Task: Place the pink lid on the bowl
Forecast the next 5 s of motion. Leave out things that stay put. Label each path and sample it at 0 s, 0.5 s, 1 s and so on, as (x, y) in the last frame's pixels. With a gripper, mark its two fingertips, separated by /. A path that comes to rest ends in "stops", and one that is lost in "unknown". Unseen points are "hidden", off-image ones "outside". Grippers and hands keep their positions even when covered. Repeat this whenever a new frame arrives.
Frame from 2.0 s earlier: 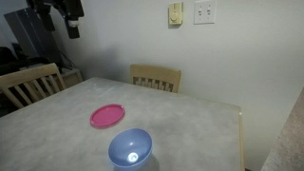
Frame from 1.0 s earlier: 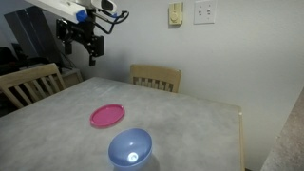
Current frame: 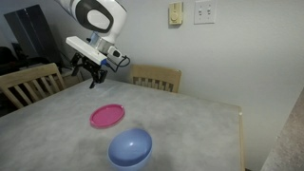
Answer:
gripper: (91, 88)/(75, 77) (91, 88)/(75, 77) (82, 83)/(74, 71) (74, 80)/(73, 72) (76, 87)/(76, 79) (90, 94)/(92, 88) (105, 106)/(105, 100) (113, 109)/(111, 103) (112, 108)/(111, 102) (110, 109)/(113, 103) (111, 108)/(116, 102)

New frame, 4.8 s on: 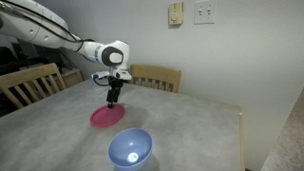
pink lid: (107, 115) (107, 116) (110, 117) (113, 118) (116, 114) (121, 106) (125, 99) (131, 107) (138, 122) (123, 151) (111, 157)
gripper: (110, 108)/(115, 103) (112, 108)/(117, 103) (114, 110)/(118, 106) (117, 109)/(118, 108) (116, 107)/(117, 106) (109, 96)/(109, 96) (122, 89)/(122, 90) (130, 91)/(130, 92) (136, 104)/(135, 103) (121, 134)/(121, 133) (112, 136)/(112, 134)

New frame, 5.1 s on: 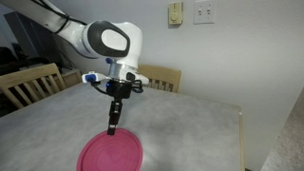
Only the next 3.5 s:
pink lid: (110, 157) (102, 156) (104, 157) (108, 155) (110, 157) (111, 159) stops
gripper: (111, 135)/(111, 134) (105, 130)/(105, 129) (105, 135)/(106, 134) (108, 133)/(108, 133) (109, 136)/(109, 136) (112, 134)/(111, 130) (111, 111)/(109, 107) (99, 90)/(99, 87)

